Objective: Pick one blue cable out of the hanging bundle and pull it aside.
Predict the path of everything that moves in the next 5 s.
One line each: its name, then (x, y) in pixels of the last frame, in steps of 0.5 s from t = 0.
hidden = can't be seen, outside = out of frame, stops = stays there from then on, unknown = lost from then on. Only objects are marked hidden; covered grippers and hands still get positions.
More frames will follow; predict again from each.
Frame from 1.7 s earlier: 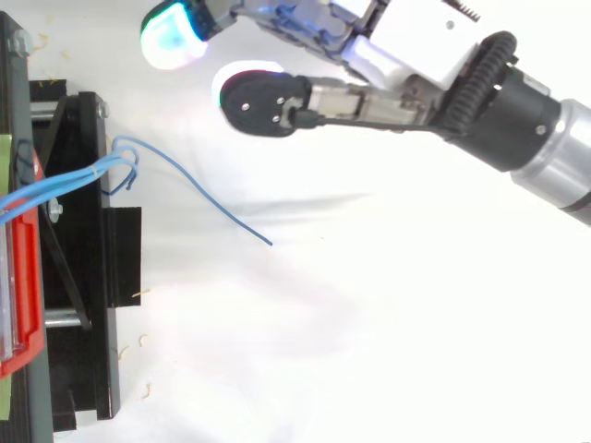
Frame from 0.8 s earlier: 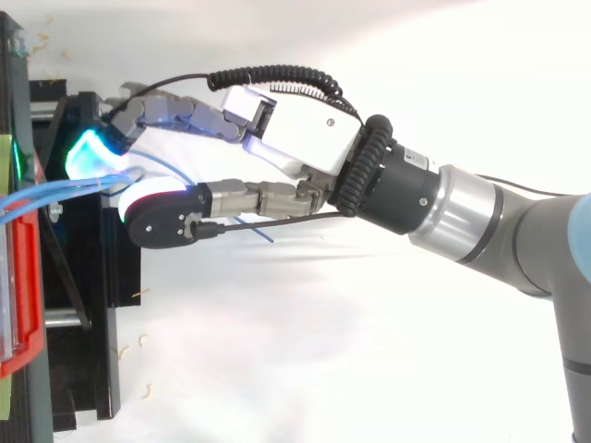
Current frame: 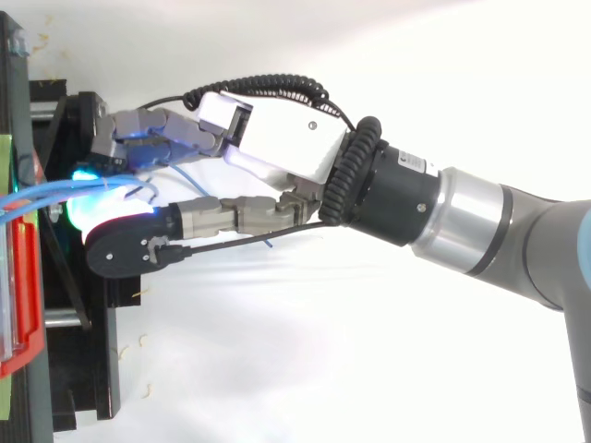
blue cable with yellow tag: (90, 183) (90, 188) (89, 193) (90, 178) (92, 163) (94, 148) (109, 124) (106, 97) (96, 83) (97, 80) (110, 92)
long blue cable: (142, 187) (143, 192) (144, 197) (145, 185) (147, 173) (148, 161) (158, 134) (156, 112) (147, 102) (146, 97) (158, 100)
plain blue cable: (87, 193) (88, 197) (89, 200) (94, 185) (99, 170) (103, 155) (125, 129) (126, 100) (116, 90) (116, 86) (128, 89)
robot's hand: (117, 215) (109, 251) (113, 240) (115, 206) (105, 185) (119, 183) (132, 157) (138, 114) (111, 106) (106, 112) (138, 124)

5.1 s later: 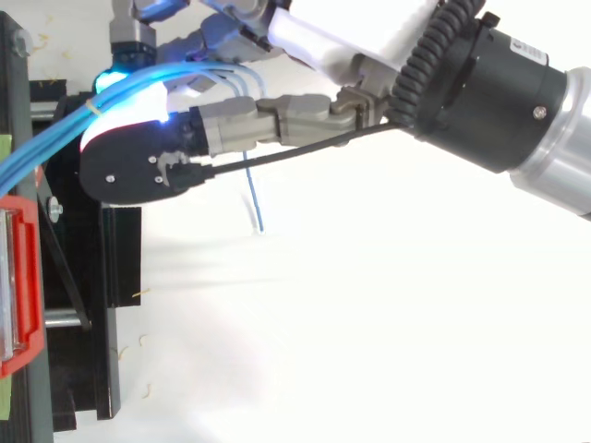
blue cable with yellow tag: (113, 95) (107, 95) (102, 95) (101, 97) (102, 101) (103, 104) (103, 125) (106, 136) (111, 155) (115, 172) (116, 173)
long blue cable: (161, 102) (158, 97) (155, 92) (154, 91) (156, 93) (158, 94) (160, 107) (165, 114) (172, 127) (176, 141) (172, 144)
plain blue cable: (131, 90) (128, 87) (125, 84) (125, 84) (128, 86) (131, 88) (133, 105) (134, 115) (141, 127) (147, 140) (146, 146)
robot's hand: (142, 127) (140, 116) (126, 97) (131, 106) (141, 108) (138, 101) (139, 108) (149, 116) (162, 126) (181, 158) (178, 155)

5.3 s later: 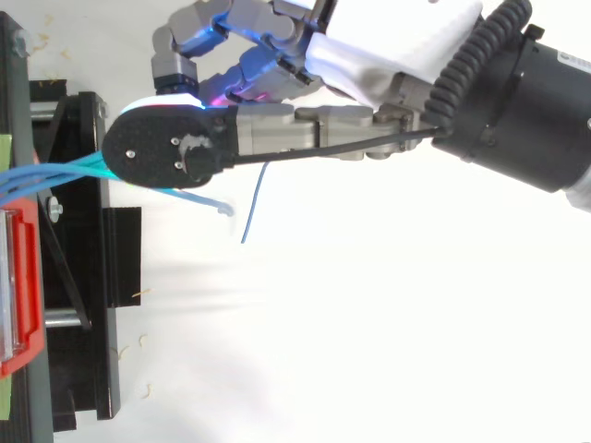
blue cable with yellow tag: (116, 174) (115, 178) (116, 179) (114, 178) (112, 178) (110, 176) (109, 172) (109, 170) (109, 167) (107, 155) (107, 153)
long blue cable: (174, 144) (180, 128) (183, 133) (179, 135) (176, 137) (174, 134) (174, 122) (176, 121) (178, 116) (180, 105) (178, 103)
plain blue cable: (146, 148) (153, 133) (153, 133) (150, 136) (148, 140) (146, 139) (148, 128) (150, 127) (150, 120) (151, 100) (152, 102)
robot's hand: (179, 157) (185, 157) (192, 164) (183, 145) (184, 146) (184, 146) (185, 143) (189, 142) (199, 152) (199, 150) (192, 137)

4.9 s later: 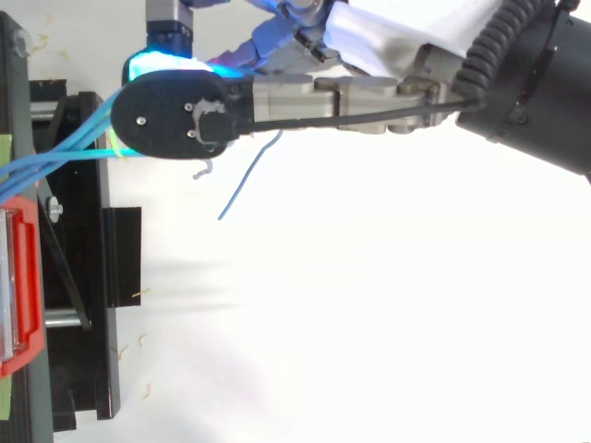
blue cable with yellow tag: (107, 153) (107, 154) (106, 162) (106, 168) stops
long blue cable: (177, 103) (179, 103) (177, 108) (176, 112) (177, 115) (179, 117) (181, 117) (181, 119) (180, 123) (179, 118) (179, 112)
plain blue cable: (151, 102) (154, 102) (152, 109) (150, 116) (151, 118) (151, 121) (153, 120) (153, 123) (152, 127) (151, 122) (151, 114)

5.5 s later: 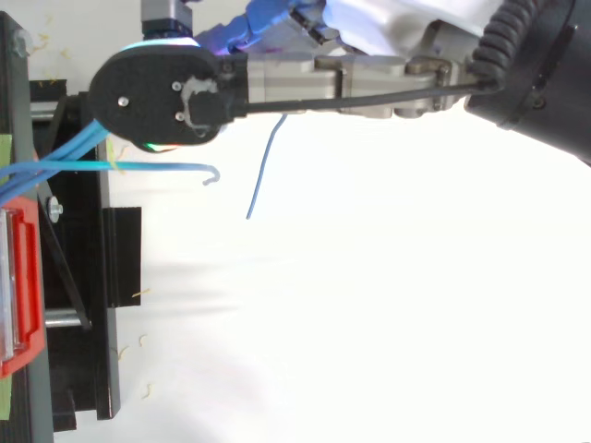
blue cable with yellow tag: (111, 165) (111, 175) (111, 187) (113, 189) (115, 196) (111, 189) (111, 188) (111, 184) (113, 183) (113, 189) (119, 195)
long blue cable: (179, 105) (175, 116) (175, 125) (176, 132) (177, 144) (175, 137) stops
plain blue cable: (151, 107) (148, 123) (148, 135) (149, 139) (153, 140) (151, 131) (155, 135) (151, 129) (151, 133) stops
robot's hand: (175, 116) (173, 128) (176, 151) (183, 165) (194, 184) (192, 182) (189, 171) (189, 172) (192, 177) (192, 179) (192, 173)

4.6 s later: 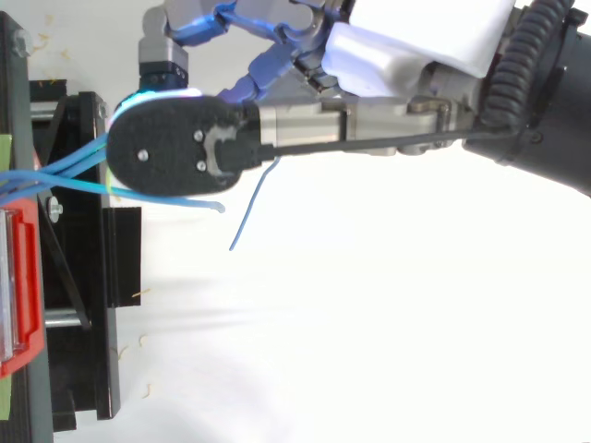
blue cable with yellow tag: (113, 190) (120, 197) (120, 197) (127, 201) (120, 194) (121, 194) (124, 197) stops
long blue cable: (177, 138) (177, 133) (181, 140) (183, 140) (185, 144) (185, 143) (189, 149) stops
plain blue cable: (153, 138) (153, 135) (157, 138) (159, 142) (159, 144) (160, 145) (163, 151) (166, 155) stops
robot's hand: (193, 178) (194, 176) (199, 186) (205, 184) (212, 190) (214, 193) (232, 203) (222, 203) (217, 197) (218, 201) (221, 184)

